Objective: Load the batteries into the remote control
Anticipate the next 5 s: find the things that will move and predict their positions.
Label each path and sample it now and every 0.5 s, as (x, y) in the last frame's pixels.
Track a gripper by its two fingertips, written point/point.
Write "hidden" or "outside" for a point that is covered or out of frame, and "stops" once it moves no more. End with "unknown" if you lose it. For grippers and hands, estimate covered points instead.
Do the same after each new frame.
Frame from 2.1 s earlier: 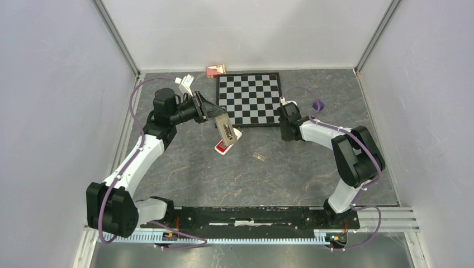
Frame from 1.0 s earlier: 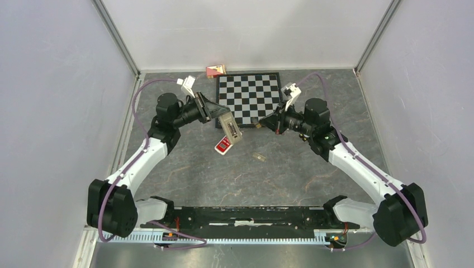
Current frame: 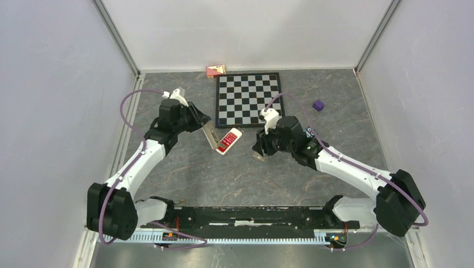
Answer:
beige remote control: (210, 135) (184, 133) (164, 126) (158, 125) (157, 124) (162, 123) (180, 126) (200, 133) (199, 133) (206, 140) (227, 145)
small black and gold battery: (180, 201) (176, 191) hidden hidden (172, 175) (182, 172) hidden hidden hidden hidden hidden
robot's left gripper: (206, 119)/(209, 118) (174, 115)/(178, 112) (152, 112)/(156, 109) (143, 109)/(147, 106) (147, 108)/(151, 105) (150, 107)/(154, 104) (174, 110)/(177, 108) (196, 118)/(199, 116) (195, 117)/(198, 115) (198, 123)/(201, 121) (226, 132)/(229, 131)
robot's right gripper: (252, 148)/(258, 143) (211, 184)/(213, 170) (177, 188)/(175, 171) (166, 185)/(165, 171) (176, 173)/(176, 171) (190, 172)/(190, 171) (237, 169)/(238, 168) (249, 173)/(251, 167) (247, 170)/(250, 166) (251, 168)/(251, 168) (252, 153)/(252, 153)

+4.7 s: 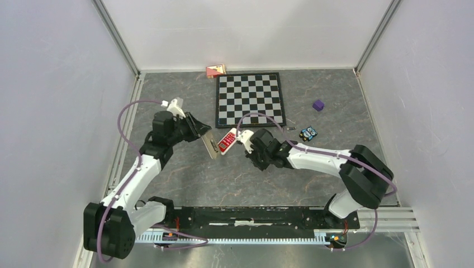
beige remote control: (210, 144) (236, 145) (242, 142) (245, 140) (246, 139) (247, 138) (249, 134) (247, 124) stops
small black and gold battery: hidden hidden (247, 140) (247, 140) (247, 139) hidden (252, 133) (250, 125) stops
robot's left gripper: (207, 128)/(210, 127) (233, 129)/(236, 128) (240, 126)/(241, 125) (242, 124)/(243, 123) (242, 124)/(243, 123) (243, 123)/(244, 121) (243, 121)/(243, 119) (239, 108)/(238, 106) stops
robot's right gripper: (255, 164)/(255, 164) (247, 146)/(247, 146) (248, 146)/(248, 146) (249, 144)/(249, 144) (249, 145)/(250, 144) (243, 143)/(253, 138) (253, 125)/(271, 121) (258, 131)/(269, 134) (258, 127)/(263, 131) (256, 128)/(260, 131) (253, 129)/(258, 132)

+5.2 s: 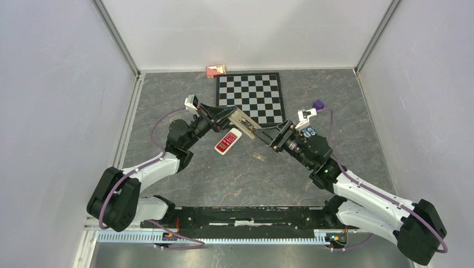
beige remote control: (245, 123) (245, 123) (244, 122) (244, 123) (244, 122) (243, 122) (245, 128) (246, 134) (247, 136) (245, 136) (238, 138)
small black and gold battery: (248, 124) (248, 124) (247, 123) (247, 124) (247, 123) (246, 123) (248, 129) (249, 135) (249, 138) (247, 138) (241, 139)
robot's left gripper: (237, 110)/(236, 107) (237, 110)/(236, 107) (237, 110)/(236, 107) (237, 110)/(236, 107) (237, 110)/(236, 107) (235, 108)/(234, 106) (239, 113)/(239, 111) (241, 117)/(241, 116) (242, 118)/(242, 117) (242, 118)/(242, 117) (231, 123)/(231, 121)
robot's right gripper: (253, 130)/(258, 133) (255, 129)/(260, 131) (252, 129)/(258, 132) (253, 128)/(259, 130) (251, 127)/(256, 130) (247, 126)/(252, 130) (246, 129)/(253, 135) (248, 131)/(255, 131) (247, 136)/(251, 133) (247, 136)/(251, 133) (248, 130)/(259, 122)

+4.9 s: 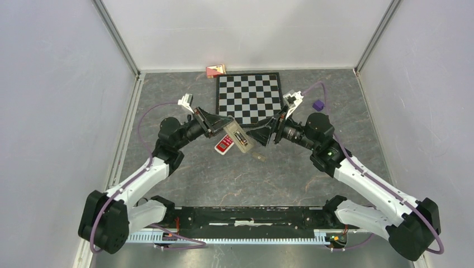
beige remote control: (238, 137) (233, 147) (227, 158) (225, 165) (219, 168) stops
small black and gold battery: (241, 138) (236, 148) (231, 158) (229, 164) (223, 167) stops
robot's left gripper: (232, 120)/(233, 119) (215, 153)/(217, 150) (211, 153)/(212, 150) (213, 160)/(216, 152) (205, 167)/(210, 151) (200, 174)/(209, 157) (192, 180)/(205, 164) (188, 172)/(201, 156) (185, 171)/(199, 156) (197, 148)/(213, 139) (227, 129)/(235, 125)
robot's right gripper: (247, 130)/(257, 122) (258, 149)/(270, 142) (255, 150)/(265, 149) (251, 151)/(261, 151) (253, 151)/(260, 152) (254, 154)/(258, 155) (251, 152)/(254, 153) (251, 151)/(253, 153) (253, 151)/(253, 151) (253, 138)/(253, 138) (249, 111)/(249, 111)

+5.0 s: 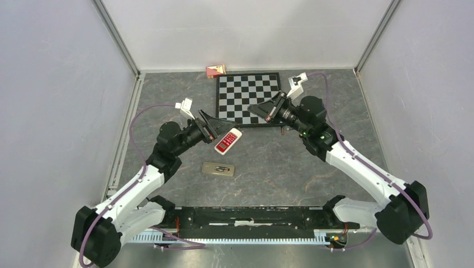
beige battery cover: hidden (250, 101) (233, 111) (225, 110) (222, 106) (220, 101) (221, 97) (223, 95) stops
robot's left gripper: (229, 127)/(235, 122) (236, 122)/(229, 102) (234, 114)/(224, 92) (228, 106)/(222, 94) (227, 105)/(222, 96) (224, 100)/(224, 100) (228, 99)/(228, 99) stops
robot's right gripper: (249, 107)/(249, 107) (248, 101)/(248, 101) (233, 111)/(233, 111) (228, 112)/(228, 112) (225, 109)/(225, 109) (226, 113)/(226, 113) (241, 123)/(240, 118) (230, 115)/(232, 117) (231, 109)/(231, 111) stops

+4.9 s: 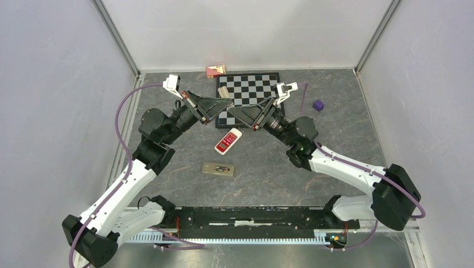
beige battery cover: (224, 93) (224, 95) (224, 97) (228, 106) (230, 116) (227, 114) (224, 112) (223, 111) (221, 111) (221, 113) (227, 126)
robot's left gripper: (231, 99)/(231, 99) (232, 101)/(232, 101) (231, 101)/(231, 100) (226, 107)/(228, 102) (230, 111)/(230, 109) (227, 105)/(227, 105) (222, 102)/(222, 102) (221, 103)/(221, 103) (220, 103)/(220, 103) (219, 106)/(220, 102) (204, 134)/(215, 124)
robot's right gripper: (229, 108)/(229, 109) (231, 106)/(230, 106) (229, 107)/(229, 107) (232, 114)/(232, 114) (233, 122)/(233, 122) (231, 118)/(231, 120) (227, 111)/(229, 114) (225, 110)/(226, 113) (224, 111)/(224, 114) (222, 114)/(222, 114) (231, 135)/(232, 135)

